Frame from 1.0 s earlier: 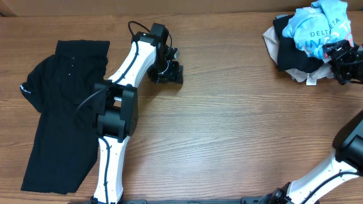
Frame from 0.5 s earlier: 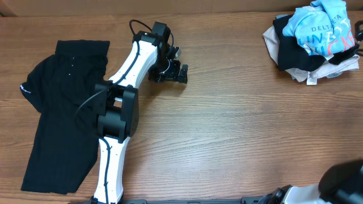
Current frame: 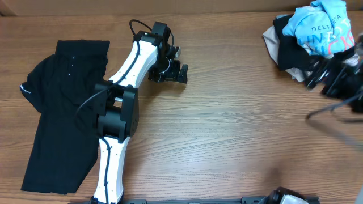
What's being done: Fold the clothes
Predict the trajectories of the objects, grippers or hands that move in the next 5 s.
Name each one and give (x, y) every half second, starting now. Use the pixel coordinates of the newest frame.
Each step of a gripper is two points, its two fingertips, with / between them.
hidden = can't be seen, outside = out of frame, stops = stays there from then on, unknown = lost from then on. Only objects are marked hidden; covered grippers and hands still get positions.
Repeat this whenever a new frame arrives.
robot's left gripper: (164, 80)/(186, 81) (164, 80)/(186, 81) (164, 80)/(186, 81) (164, 79)/(185, 81) (164, 79)/(185, 81) (164, 79)/(185, 81) (168, 79)/(190, 82) (161, 40)/(198, 58) (98, 81)/(135, 87) (131, 91)/(159, 98) (111, 112)/(139, 115)
robot's right gripper: (297, 61)/(325, 67) (279, 90)/(308, 96) (275, 78)/(309, 79) (255, 118)/(284, 117) (251, 122)/(279, 118) stops

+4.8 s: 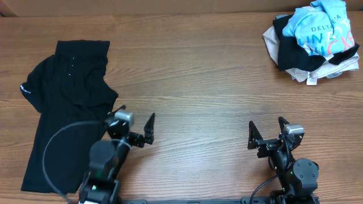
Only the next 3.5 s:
robot's left gripper: (124, 107)/(151, 114) (103, 117)/(131, 119) (98, 121)/(127, 121) stops

